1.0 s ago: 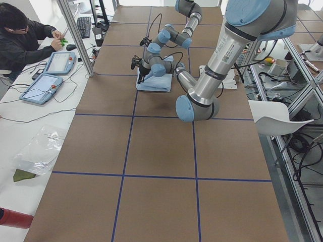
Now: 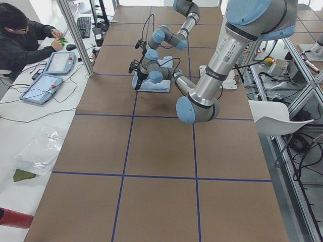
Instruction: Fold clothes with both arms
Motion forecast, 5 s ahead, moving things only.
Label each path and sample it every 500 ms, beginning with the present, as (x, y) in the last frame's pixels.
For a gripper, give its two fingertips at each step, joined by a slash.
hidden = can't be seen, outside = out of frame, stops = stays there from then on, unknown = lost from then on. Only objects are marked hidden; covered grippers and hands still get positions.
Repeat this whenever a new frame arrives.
robot's left gripper: (136, 90)/(138, 84) (137, 88)/(140, 79) (136, 86)/(140, 77) (131, 89)/(137, 81) (121, 107)/(131, 98) (118, 137)/(130, 127) (128, 166)/(140, 153) (146, 187)/(154, 170) (156, 179)/(161, 161) (153, 175)/(159, 157) (153, 178)/(159, 160)
robot's right gripper: (139, 67)/(141, 63) (138, 67)/(142, 61) (136, 62)/(140, 56) (139, 47)/(141, 41) (143, 28)/(143, 23) (149, 12)/(148, 7) (163, 4)/outside (168, 4)/outside stops

